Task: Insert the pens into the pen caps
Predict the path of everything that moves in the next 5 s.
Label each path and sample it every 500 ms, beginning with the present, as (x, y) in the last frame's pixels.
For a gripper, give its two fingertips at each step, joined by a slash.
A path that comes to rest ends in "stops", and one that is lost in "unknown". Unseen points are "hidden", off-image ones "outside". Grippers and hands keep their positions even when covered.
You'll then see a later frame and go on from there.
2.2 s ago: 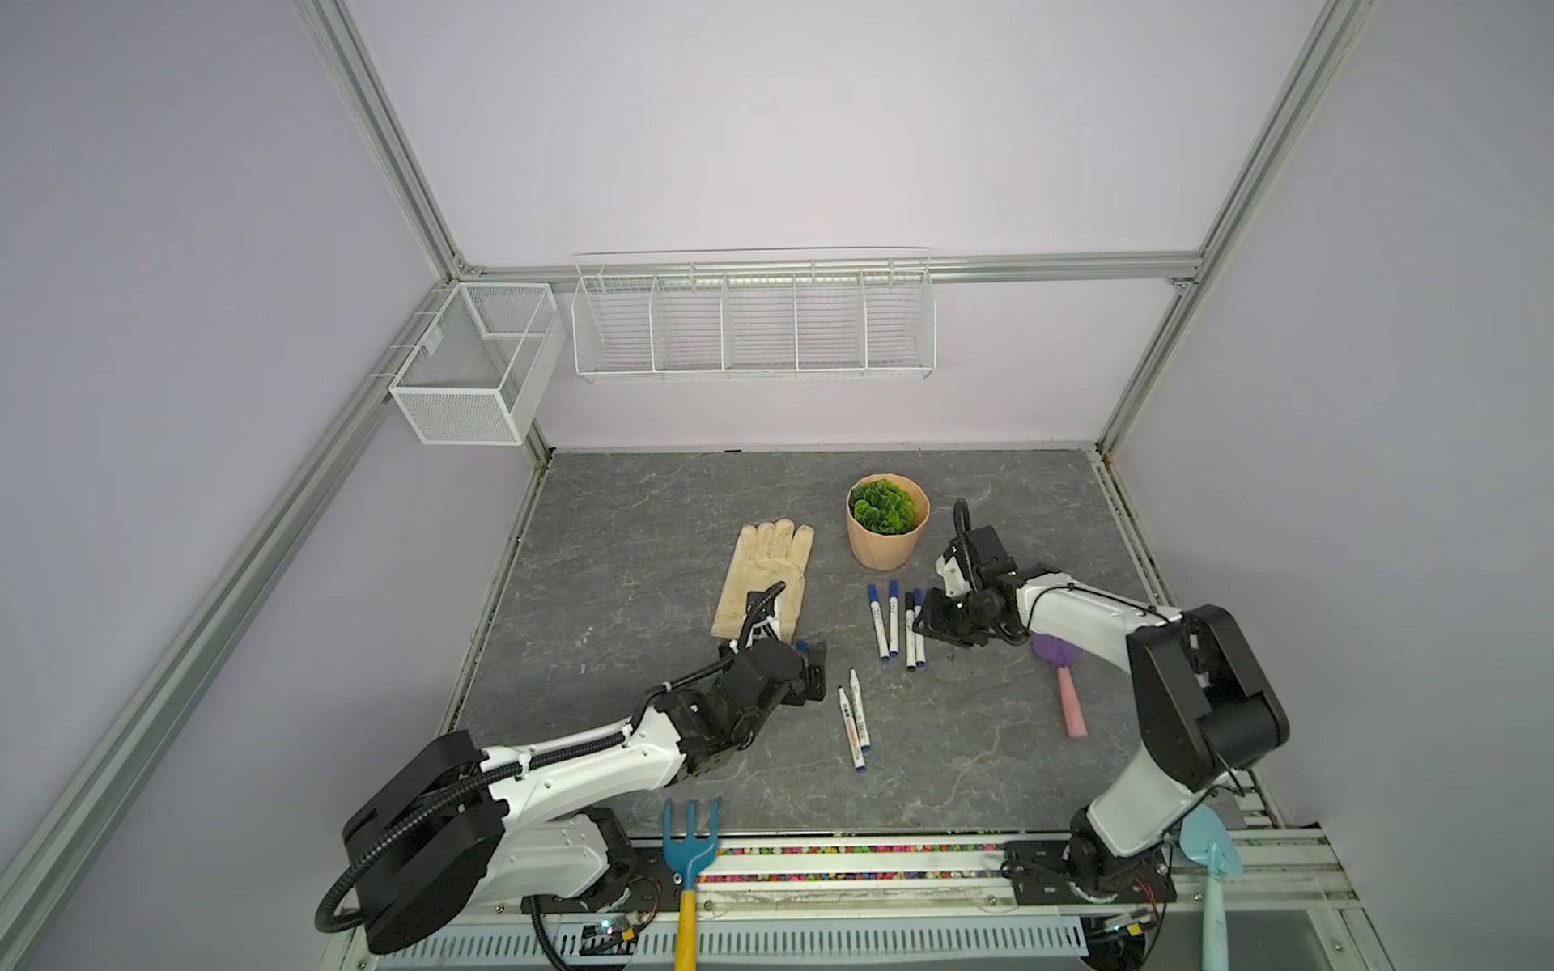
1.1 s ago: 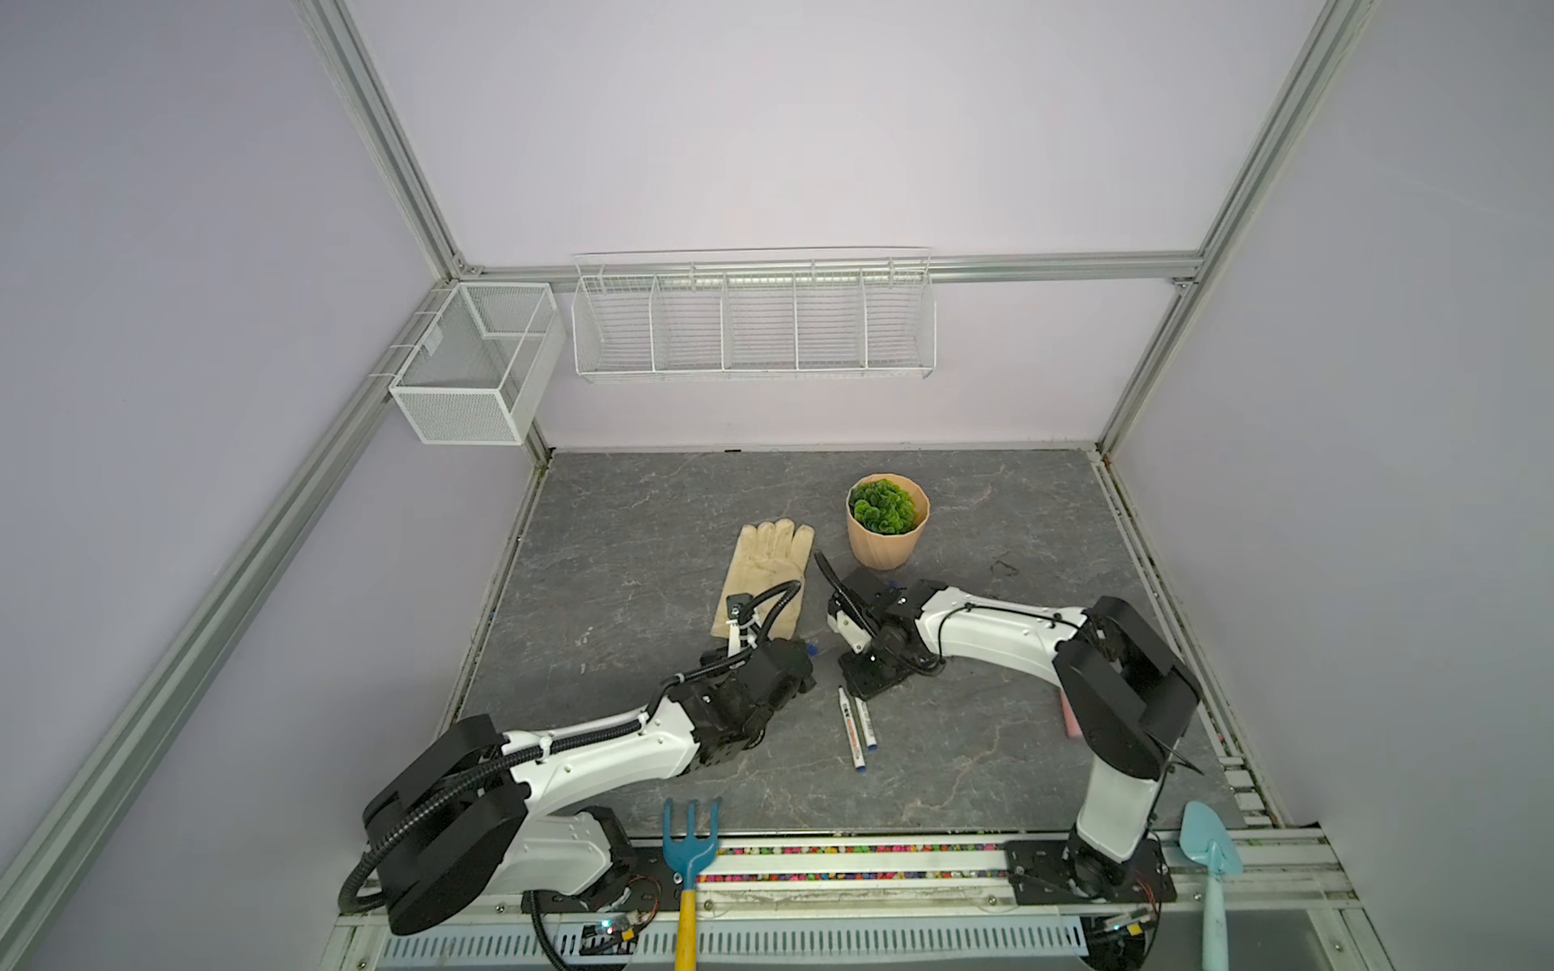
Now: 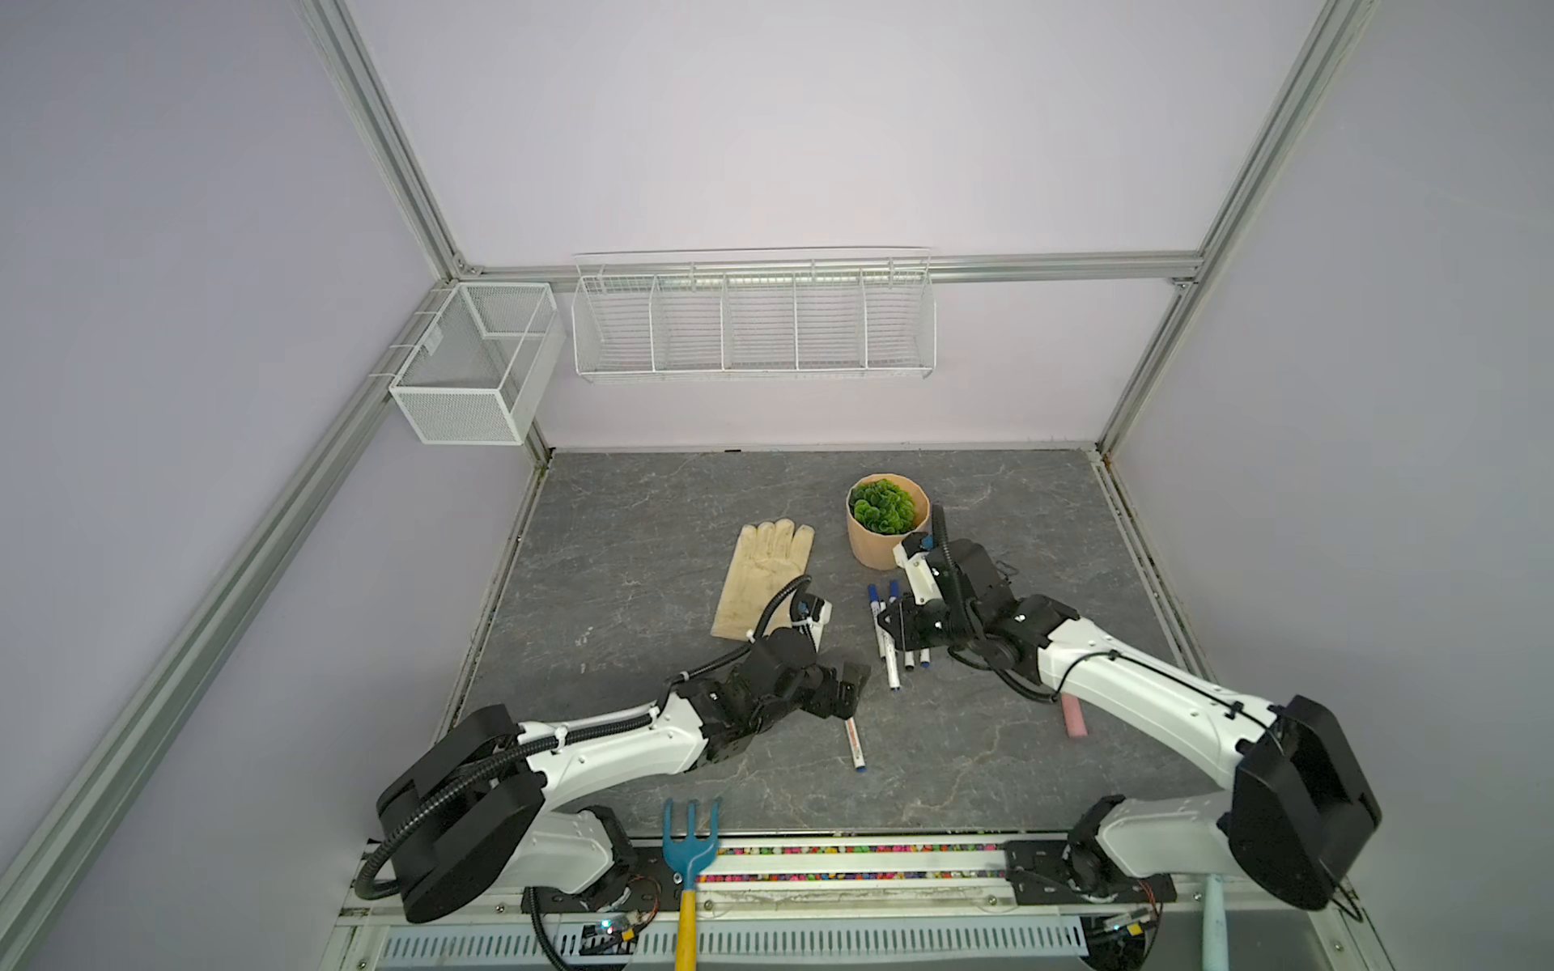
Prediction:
white marker pen: (886, 646) (879, 624) (867, 629) (828, 617) (699, 612) (661, 640) (649, 648) (649, 647) (656, 643) (760, 634) (818, 636)
blue pen cap: hidden hidden hidden hidden (777, 682) hidden hidden hidden hidden (845, 597) (828, 590)
left gripper: (835, 670)/(855, 692) (869, 658)/(886, 675) (867, 646)/(877, 653) (823, 638)/(835, 641) (707, 631)/(719, 631) (672, 661)/(682, 657) (661, 669)/(671, 664) (660, 669)/(670, 664) (665, 665)/(675, 660) (758, 658)/(772, 658) (811, 663)/(825, 668)
right gripper: (879, 621)/(886, 629) (874, 612)/(879, 621) (874, 597)/(877, 609) (857, 619)/(867, 634) (784, 675)/(804, 692) (771, 677)/(791, 692) (766, 677)/(783, 688) (763, 680)/(778, 688) (765, 687)/(775, 692) (838, 585)/(843, 595) (825, 573)/(828, 583)

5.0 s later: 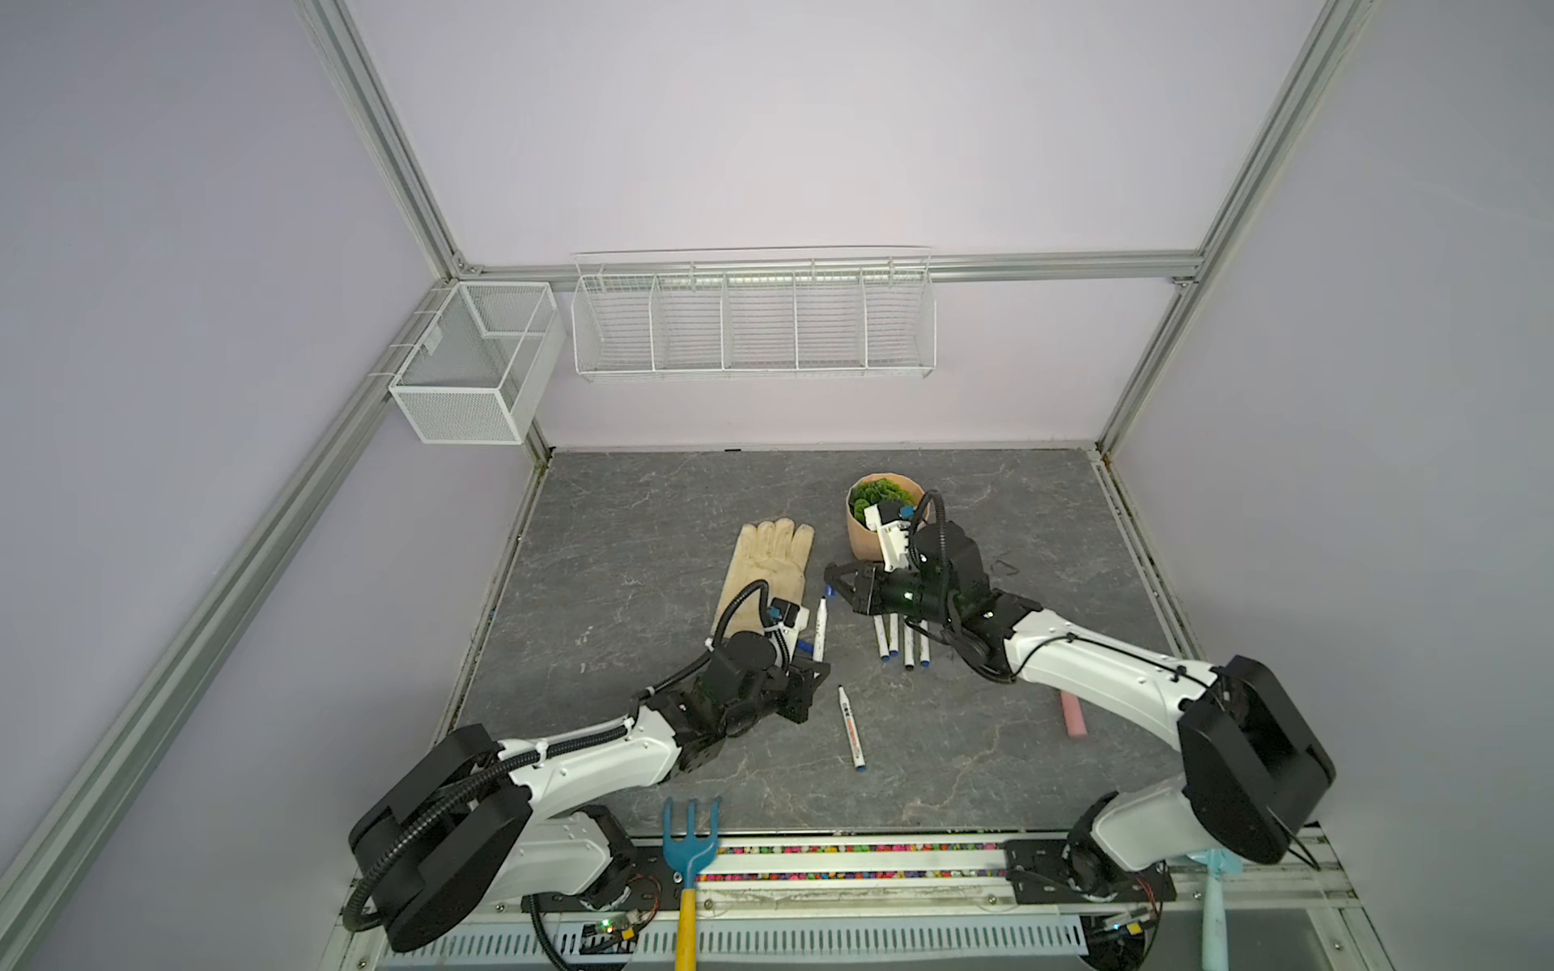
white marker pen: (818, 636) (820, 638) (824, 647) (830, 660) (836, 670) (838, 673) (841, 664) (852, 620) (868, 607) (907, 611) (947, 646)
blue pen cap: (828, 590) (828, 594) (830, 607) (836, 624) (844, 635) (847, 639) (849, 630) (855, 583) (872, 572) (912, 576) (947, 609)
left gripper: (811, 663)/(825, 668) (813, 665)/(828, 670) (817, 671)/(832, 678) (822, 681)/(837, 688) (826, 688)/(841, 695) (828, 692)/(843, 699) (831, 682)/(846, 689) (845, 642)/(860, 647) (847, 641)/(865, 645) (833, 642)/(857, 645) (792, 631)/(816, 636)
right gripper: (825, 573)/(828, 583) (821, 577)/(826, 587) (824, 589)/(829, 599) (831, 603)/(836, 613) (841, 615)/(846, 625) (845, 619)/(850, 629) (847, 623)/(852, 633) (853, 626)/(861, 635) (863, 609)/(871, 618) (900, 608)/(908, 615) (940, 636)/(952, 641)

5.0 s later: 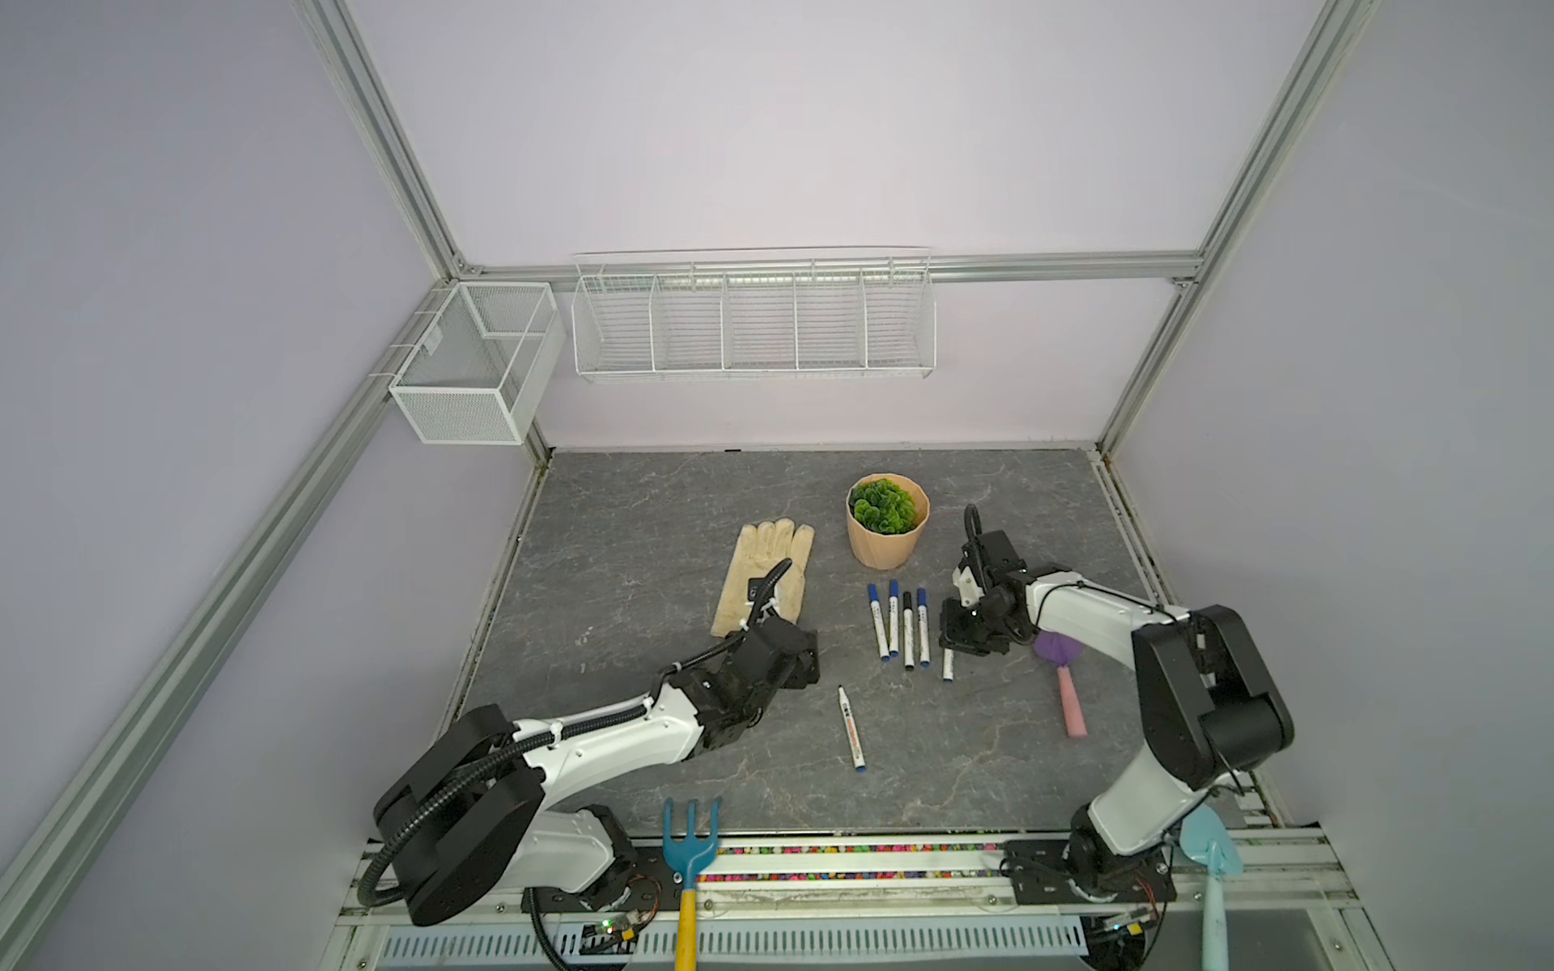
white marker pen: (850, 728) (850, 728) (850, 728) (865, 691) (863, 633) (843, 618) (830, 621) (785, 616) (710, 624) (693, 628) (695, 631)
left gripper: (792, 631)/(816, 636) (782, 629)/(806, 636) (738, 626)/(765, 634) (750, 628)/(777, 633) (793, 640)/(821, 641) (823, 649)/(850, 651) (821, 638)/(840, 641) (780, 628)/(795, 629) (711, 638)/(724, 634) (695, 642)/(707, 638) (697, 646)/(710, 641)
right gripper: (940, 636)/(952, 641) (894, 653)/(910, 665) (830, 714)/(852, 728) (846, 674)/(856, 675) (853, 605)/(861, 613) (836, 594)/(844, 601) (827, 597)/(835, 606) (820, 603)/(827, 615) (795, 636)/(810, 648) (784, 655)/(803, 668) (793, 683)/(812, 697)

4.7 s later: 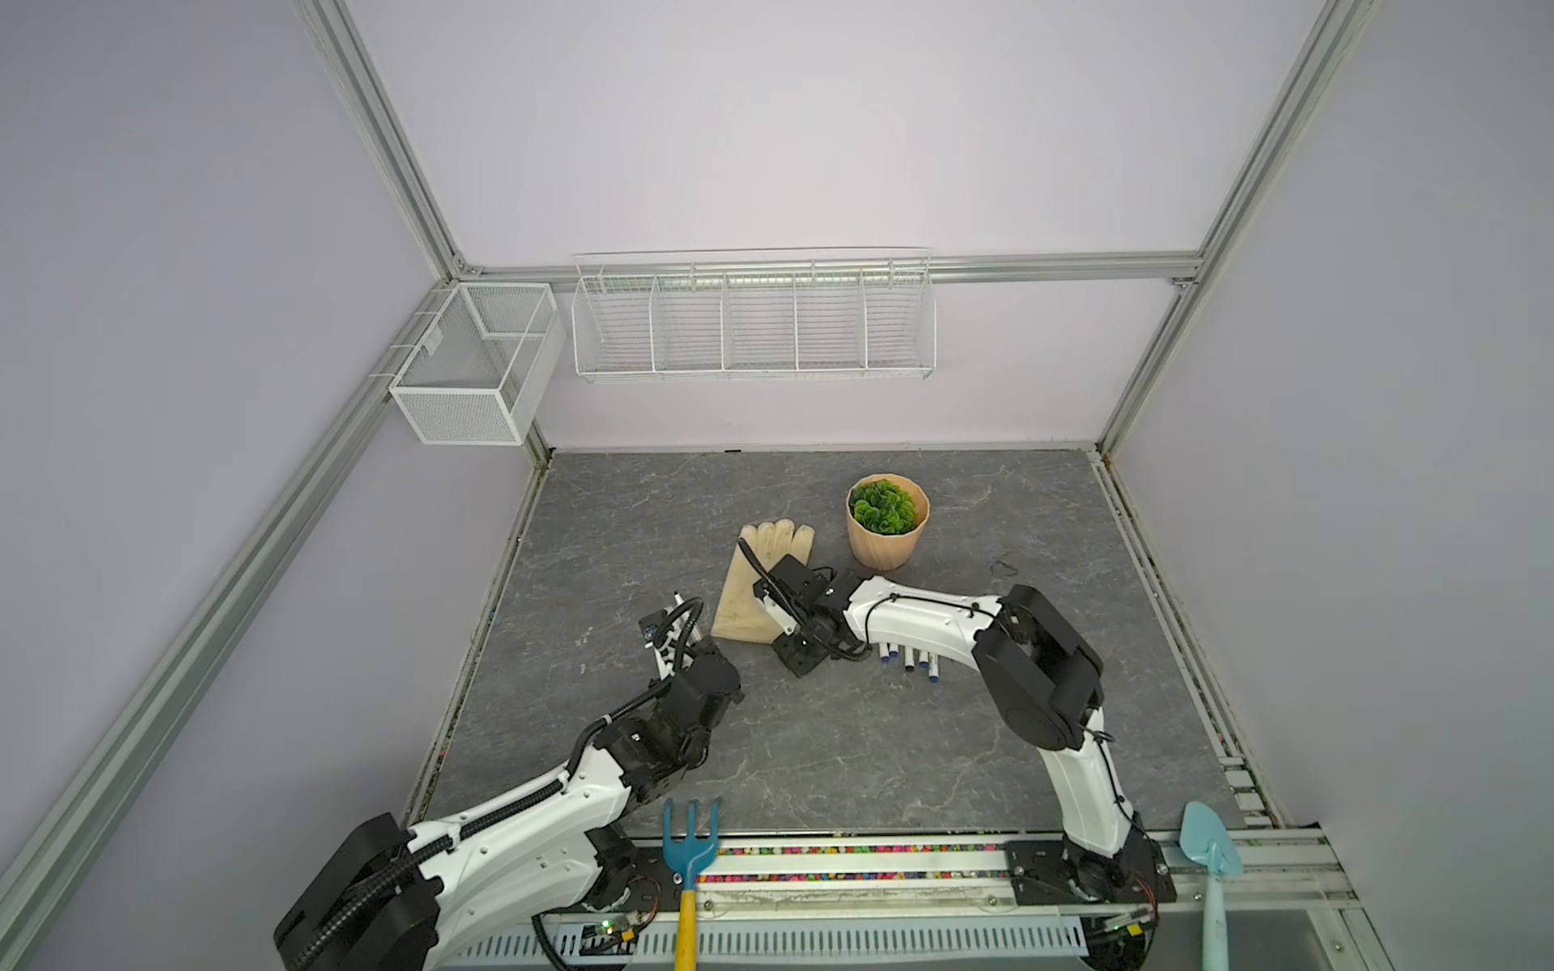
right gripper: (782, 660)/(801, 675) (801, 686)/(820, 701) (807, 689)/(827, 703) (802, 678)/(822, 691) (800, 651)/(819, 665) (798, 646)/(816, 660) (783, 650)/(801, 664) (786, 645)/(802, 658) (797, 642)/(813, 655) stops

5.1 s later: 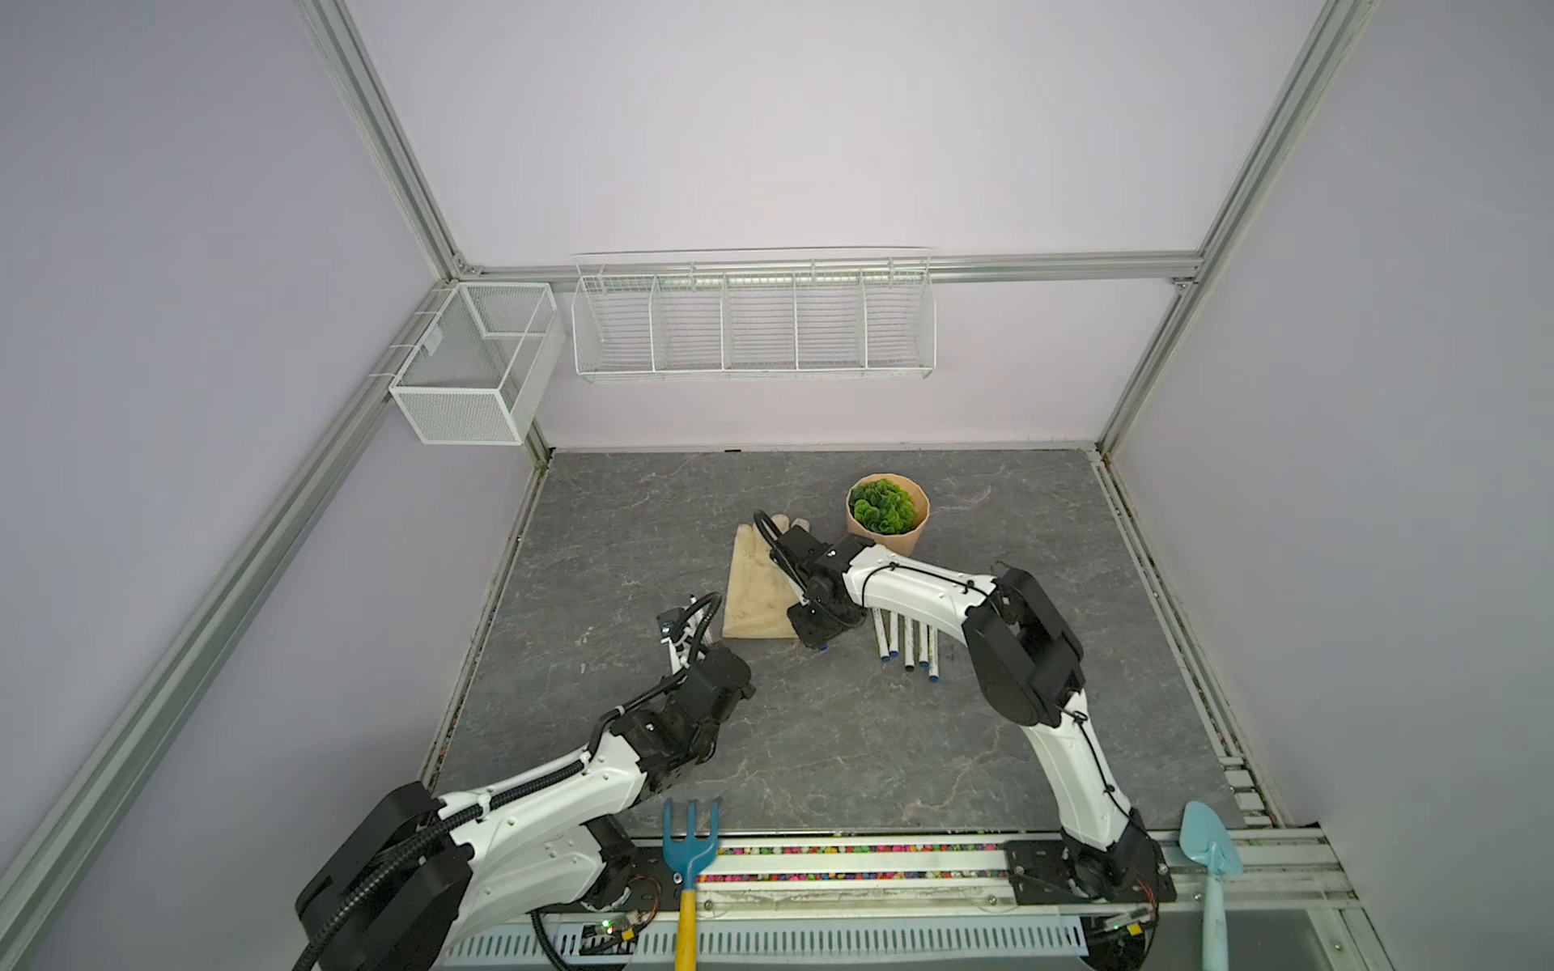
white marker pen: (707, 631) (734, 630) (771, 632) (824, 641) (838, 643) (838, 643) (839, 642) (839, 644) (834, 646) (837, 657) (840, 660)
left gripper: (709, 648)/(721, 643) (732, 647)/(745, 645) (766, 648)/(780, 649) (815, 654)/(831, 658) (828, 655)/(845, 660) (828, 655)/(845, 660) (828, 655)/(845, 660) (828, 657)/(845, 662) (824, 658)/(841, 663) (827, 668)/(844, 674) (830, 670)/(845, 677)
right gripper: (804, 641)/(816, 646) (827, 615)/(837, 621) (844, 589)/(853, 597) (840, 570)/(847, 580) (841, 569)/(848, 578) (843, 572)/(850, 582) (843, 576)/(850, 585) (841, 583)/(848, 592) (840, 587)/(845, 597) (840, 601)/(847, 611) (850, 609)/(857, 619)

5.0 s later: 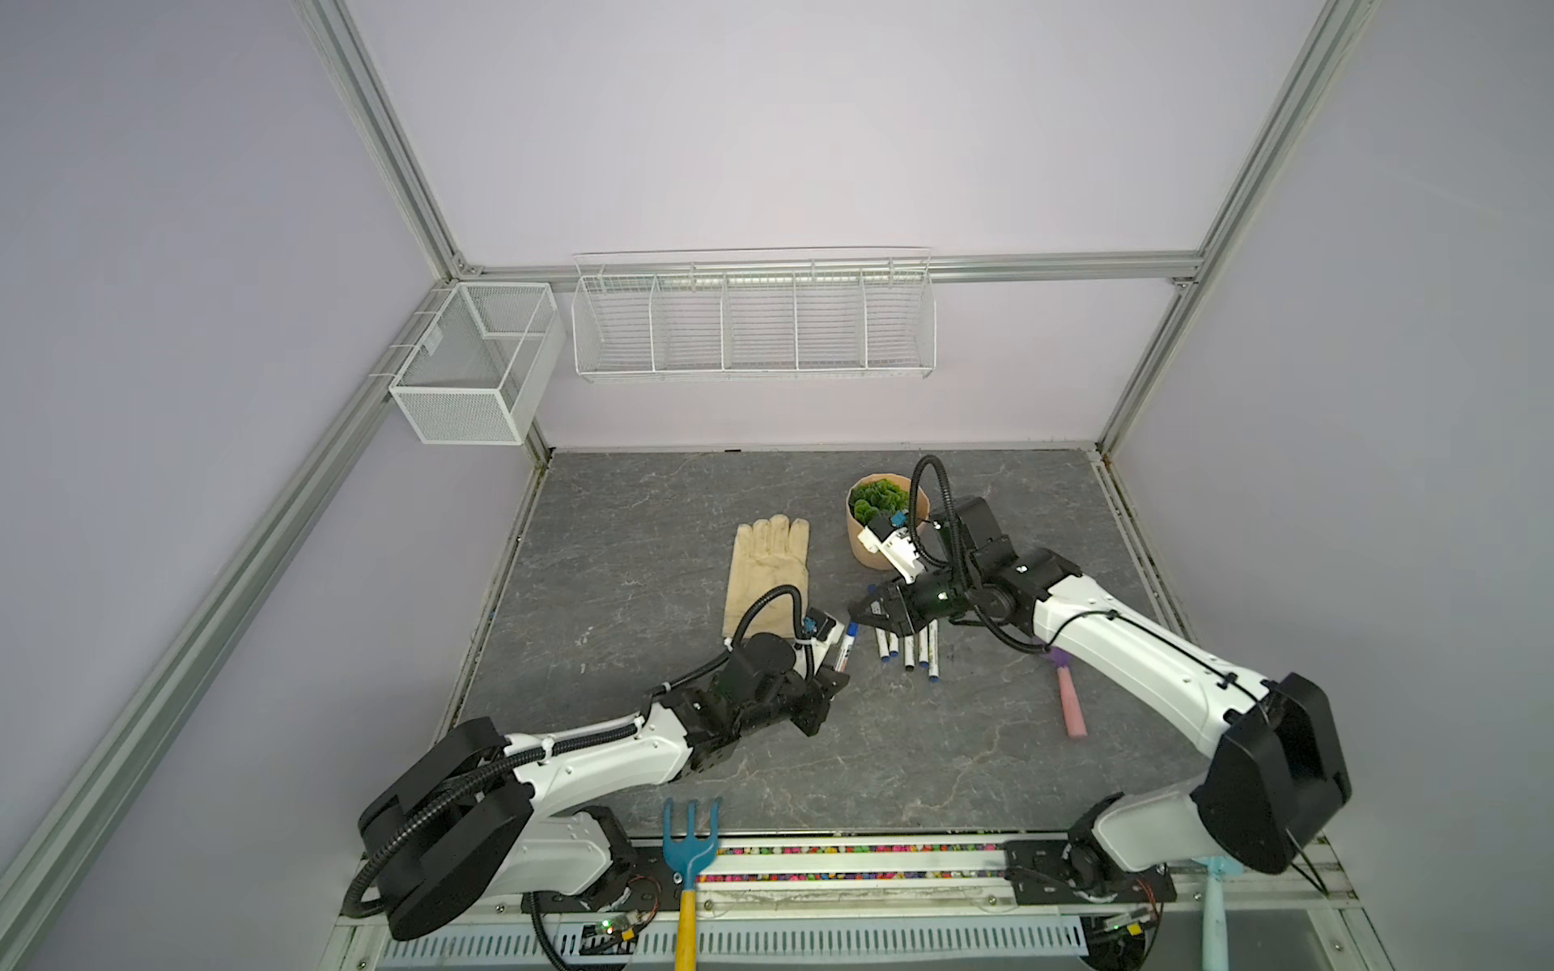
white marker pen: (840, 660) (835, 670) (830, 675) (826, 678) (834, 664) (851, 621) (865, 590) (868, 604) (866, 618) stops
blue pen cap: (852, 629) (850, 638) (844, 645) (841, 649) (845, 634) (856, 586) (864, 552) (864, 568) (864, 578) hidden (852, 597)
left gripper: (830, 670)/(845, 677) (825, 677)/(840, 685) (820, 683)/(835, 690) (817, 686)/(832, 693) (824, 674)/(841, 681) (843, 633)/(860, 637) (858, 602)/(874, 604) (862, 613)/(876, 613) (862, 625)/(876, 624) (851, 632)/(871, 629) (821, 604)/(845, 604)
right gripper: (850, 609)/(857, 619) (847, 621)/(855, 629) (841, 627)/(848, 635) (836, 630)/(843, 639) (848, 619)/(855, 629) (897, 595)/(905, 607) (940, 577)/(948, 592) (957, 588)/(966, 604) (967, 595)/(977, 612) (980, 600)/(991, 617) (1030, 617)/(1044, 631)

